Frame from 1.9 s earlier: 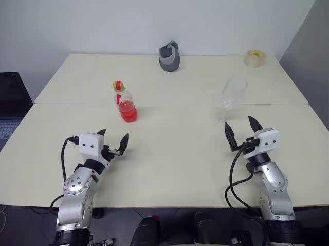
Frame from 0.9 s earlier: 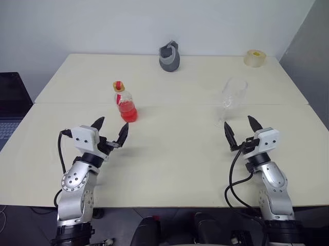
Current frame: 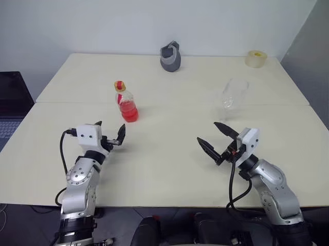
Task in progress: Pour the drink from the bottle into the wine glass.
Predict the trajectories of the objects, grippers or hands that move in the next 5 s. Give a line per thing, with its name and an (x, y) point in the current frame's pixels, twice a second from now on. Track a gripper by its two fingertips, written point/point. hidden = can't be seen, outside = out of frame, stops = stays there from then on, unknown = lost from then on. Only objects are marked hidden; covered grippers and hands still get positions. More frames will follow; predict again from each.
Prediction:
plastic bottle of red drink: (125, 104) (125, 104) (125, 104) (130, 103) (145, 110) (185, 139) (186, 141) (188, 144) (190, 147) (191, 144) (193, 139)
yellow bottle cap with red stripe: (119, 86) (119, 86) (119, 86) (124, 85) (140, 92) (188, 123) (190, 126) (193, 130) (195, 134) (195, 129) (196, 124)
left gripper: (101, 121)/(124, 124) (110, 115)/(132, 117) (118, 109)/(139, 111) (123, 103)/(142, 103) (139, 105)/(155, 110) (187, 135)/(195, 147) (189, 136)/(197, 148) (192, 139)/(198, 151) (194, 141)/(199, 154) (195, 139)/(200, 150) (194, 135)/(202, 146)
right gripper: (197, 137)/(214, 122) (191, 136)/(206, 119) (185, 134)/(199, 115) (181, 133)/(196, 115) (183, 134)/(198, 115) (178, 134)/(197, 114) (180, 135)/(194, 113) (185, 137)/(192, 120) (191, 139)/(191, 126) (192, 135)/(198, 120) (186, 127)/(200, 113)

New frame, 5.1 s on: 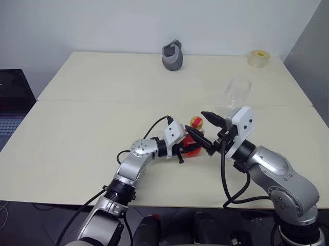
plastic bottle of red drink: (193, 138) (192, 139) (192, 139) (192, 139) (192, 144) (192, 148) (194, 146) (196, 142) stops
yellow bottle cap with red stripe: (196, 122) (195, 124) (195, 124) (195, 124) (197, 130) (198, 135) (199, 132) (201, 127) stops
left gripper: (194, 134)/(202, 145) (194, 133)/(202, 145) (194, 133)/(202, 145) (194, 133)/(202, 145) (195, 138)/(201, 150) (196, 143)/(201, 155) (198, 140)/(203, 152) (199, 136)/(206, 147) stops
right gripper: (185, 126)/(201, 112) (191, 120)/(194, 118) (195, 126)/(200, 115) (189, 127)/(197, 117) (192, 134)/(196, 123) (196, 141)/(195, 129) (196, 136)/(203, 120) (192, 127)/(209, 110) (208, 130)/(226, 113) (210, 135)/(227, 118) (210, 136)/(226, 119)

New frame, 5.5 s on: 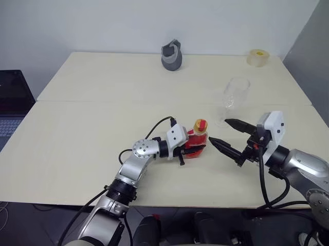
plastic bottle of red drink: (196, 140) (196, 140) (196, 140) (196, 140) (196, 140) (196, 139) (196, 140) (198, 142) (199, 142) (162, 115) (133, 106)
yellow bottle cap with red stripe: (200, 125) (202, 125) (202, 125) (202, 125) (201, 125) (202, 122) (206, 118) (228, 138) (246, 154) (244, 153) hidden
left gripper: (199, 134)/(206, 146) (199, 134)/(207, 145) (199, 134)/(207, 145) (199, 134)/(207, 145) (199, 134)/(207, 145) (199, 133)/(207, 144) (199, 133)/(207, 145) (202, 135)/(208, 147) (204, 137)/(210, 150) (157, 110)/(171, 117) (125, 103)/(141, 105)
right gripper: (209, 137)/(225, 120) (189, 123)/(208, 106) (197, 127)/(215, 110) (189, 136)/(205, 118) (194, 125)/(201, 117) (195, 122)/(202, 115) (198, 119)/(205, 110) (220, 139)/(231, 132) (236, 157)/(255, 150) (210, 143)/(225, 124) (173, 138)/(187, 118)

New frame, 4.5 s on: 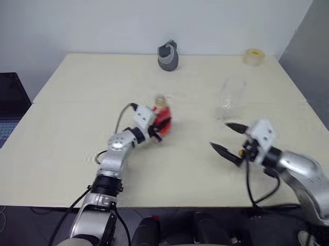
plastic bottle of red drink: (162, 115) (133, 106) (124, 104) (122, 104) (122, 104) (120, 104) stops
clear wine glass: (229, 100) (238, 100) (238, 100) (235, 100) (235, 100) (232, 100) (232, 99) (232, 99) (225, 98) (179, 102) (170, 109)
left gripper: (157, 110)/(171, 117) (125, 103)/(141, 105) (116, 106)/(138, 107) (112, 110)/(134, 114) (126, 112)/(149, 122) (153, 110)/(169, 129) (161, 109)/(175, 130) (161, 110)/(175, 130) (157, 114)/(170, 133) (135, 120)/(149, 138) (134, 121)/(149, 138)
right gripper: (210, 143)/(225, 124) (173, 138)/(187, 118) (163, 140)/(175, 119) (163, 140)/(176, 118) (198, 144)/(215, 130) (207, 132)/(228, 123) (212, 119)/(233, 114) (215, 109)/(235, 106) (217, 108)/(224, 108) (171, 114)/(178, 113) (167, 120)/(173, 118)

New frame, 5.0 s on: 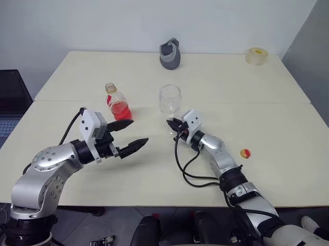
plastic bottle of red drink: (119, 104) (119, 104) (119, 104) (119, 104) (120, 104) (120, 104) (120, 104) (121, 103) (121, 103) (124, 103) (131, 96)
left gripper: (134, 121)/(149, 138) (131, 123)/(146, 140) (130, 121)/(145, 137) (125, 127)/(144, 138) (107, 123)/(129, 129) (103, 120)/(125, 125) (109, 112)/(130, 117) (114, 106)/(135, 111) (116, 103)/(138, 108) (118, 101)/(136, 104) (125, 94)/(141, 97)
right gripper: (167, 120)/(173, 118) (159, 123)/(176, 116) (168, 137)/(181, 122) (199, 147)/(212, 126) (202, 143)/(215, 120) (203, 143)/(216, 119) (201, 145)/(214, 120) (198, 148)/(210, 122) (195, 149)/(208, 123) (192, 147)/(205, 120) (186, 140)/(200, 112)

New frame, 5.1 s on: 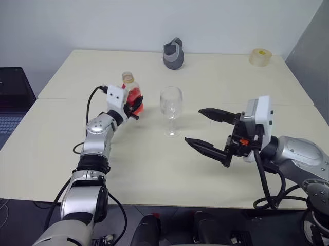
plastic bottle of red drink: (133, 94) (143, 82) (143, 79) (144, 77) (144, 75) (144, 73) stops
left gripper: (127, 92)/(143, 96) (138, 78)/(152, 89) (142, 80)/(150, 78) (147, 83)/(149, 67) (145, 80)/(148, 64) (145, 77)/(148, 61) (146, 76)/(148, 60) stops
right gripper: (185, 138)/(198, 111) (181, 127)/(197, 104) (178, 123)/(195, 102) (175, 120)/(194, 101) (174, 121)/(193, 102) (174, 121)/(192, 102) (175, 121)/(193, 103) (176, 124)/(195, 105) (179, 130)/(197, 110) (181, 136)/(199, 115) (183, 137)/(200, 116)

